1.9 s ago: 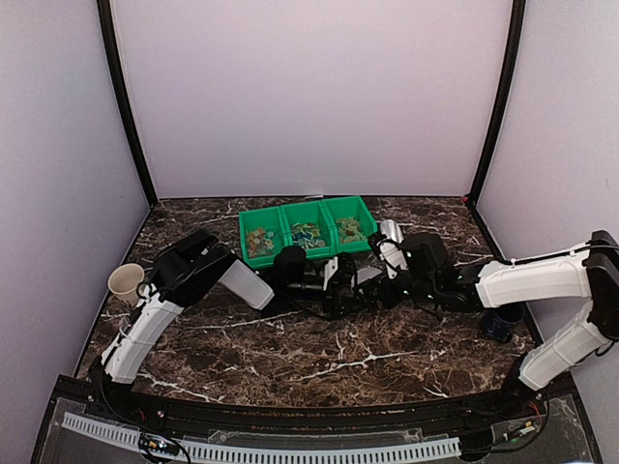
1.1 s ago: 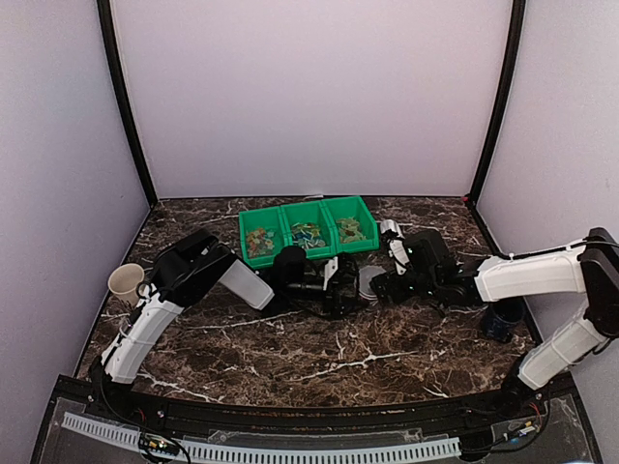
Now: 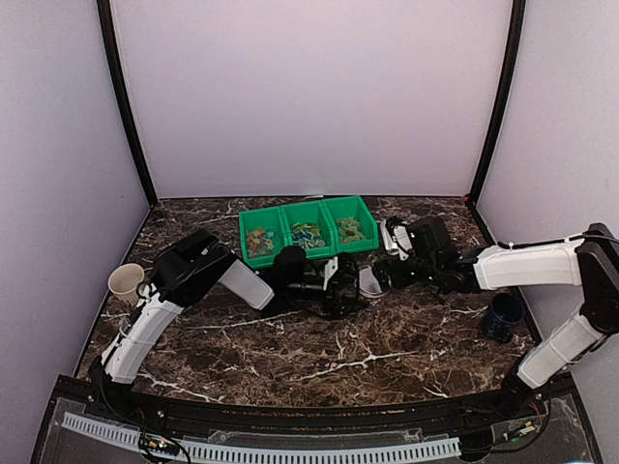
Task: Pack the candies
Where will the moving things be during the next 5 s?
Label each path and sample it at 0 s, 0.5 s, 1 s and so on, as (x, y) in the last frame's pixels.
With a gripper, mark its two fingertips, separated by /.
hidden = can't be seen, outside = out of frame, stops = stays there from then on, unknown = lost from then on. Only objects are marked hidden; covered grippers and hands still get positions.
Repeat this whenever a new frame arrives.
robot's right gripper: (374, 270)/(407, 257) (374, 287)/(405, 273) (374, 274)/(405, 259) (370, 286)/(400, 273) (367, 286)/(392, 264) (372, 262)/(402, 243) (378, 274)/(409, 259) (378, 268)/(412, 256) (371, 271)/(403, 255) (366, 300)/(389, 276) (363, 300)/(384, 276)

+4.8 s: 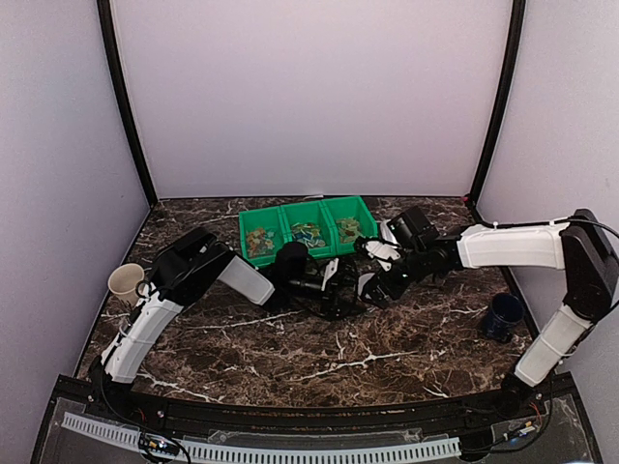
robot's right gripper: (363, 298)/(385, 274) (362, 300)/(383, 277) (362, 300)/(383, 276) (362, 300)/(383, 276) (362, 300)/(383, 275) (362, 298)/(382, 272) (361, 298)/(380, 275) (361, 297)/(380, 276) (361, 294)/(383, 276) (359, 288)/(386, 275) (365, 278)/(394, 268)

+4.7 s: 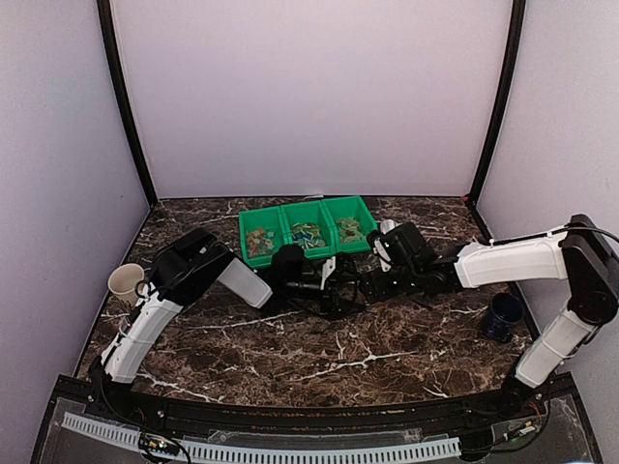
round silver jar lid: (374, 282) (379, 276) (384, 272) (385, 272) (386, 272) (383, 275) (379, 279) stops
robot's left gripper: (361, 284)/(361, 314) (362, 283)/(362, 313) (372, 284)/(369, 313) (377, 286)/(373, 315) (377, 290)/(374, 314) (375, 289)/(372, 318) (374, 289)/(371, 316) (374, 290)/(371, 316) (374, 290)/(370, 316) (371, 288)/(370, 314) (372, 285)/(375, 311)
robot's right gripper: (361, 286)/(389, 275) (368, 277)/(397, 268) (372, 275)/(402, 265) (382, 274)/(411, 268) (376, 276)/(403, 265) (367, 291)/(392, 276) (361, 289)/(385, 274) (366, 290)/(390, 274) (363, 294)/(387, 278) (361, 290)/(387, 278) (360, 284)/(391, 278)

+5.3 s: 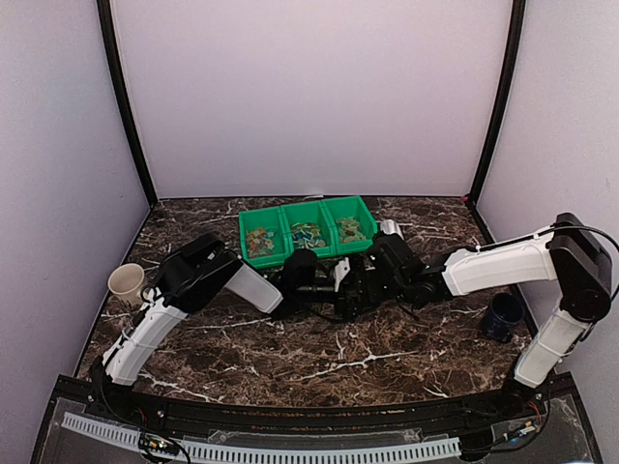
robot's right gripper: (359, 283)/(394, 278) (359, 285)/(396, 279) (359, 292)/(394, 284) (358, 294)/(393, 284) (357, 301)/(392, 288) (352, 320)/(384, 304) (379, 292)/(414, 278) (379, 275)/(411, 262) (367, 277)/(395, 260) (374, 300)/(400, 282) (364, 281)/(388, 259)

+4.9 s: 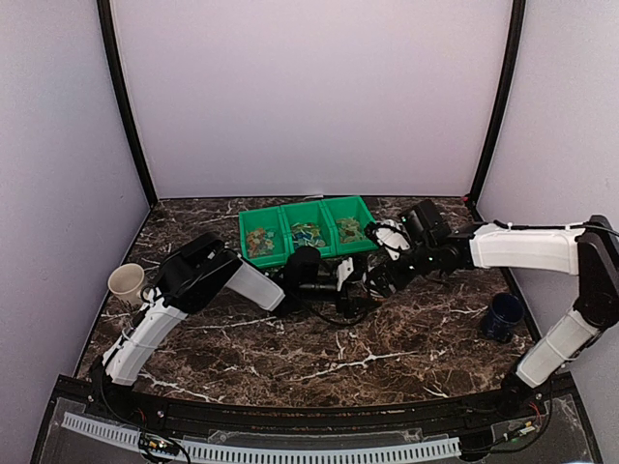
robot's right gripper: (367, 284)/(392, 262) (365, 284)/(385, 262) (367, 286)/(386, 263) (368, 288)/(387, 265) (370, 291)/(388, 268) (369, 292)/(387, 268) (370, 290)/(387, 270) (369, 290)/(388, 271) (367, 284)/(394, 272) (369, 283)/(403, 272) (376, 280)/(409, 265)

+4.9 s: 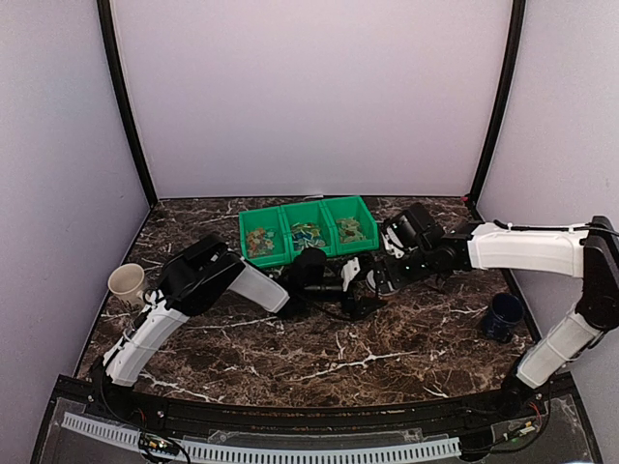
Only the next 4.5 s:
robot's left gripper: (375, 280)/(381, 307) (375, 282)/(377, 309) (377, 291)/(369, 317) stops
robot's right gripper: (376, 278)/(410, 266) (381, 279)/(402, 253) (382, 288)/(391, 256) (380, 297)/(385, 265) (377, 302)/(382, 271) (376, 304)/(380, 276) (375, 302)/(380, 276) (375, 301)/(380, 277) (371, 302)/(381, 278) (366, 299)/(385, 279)

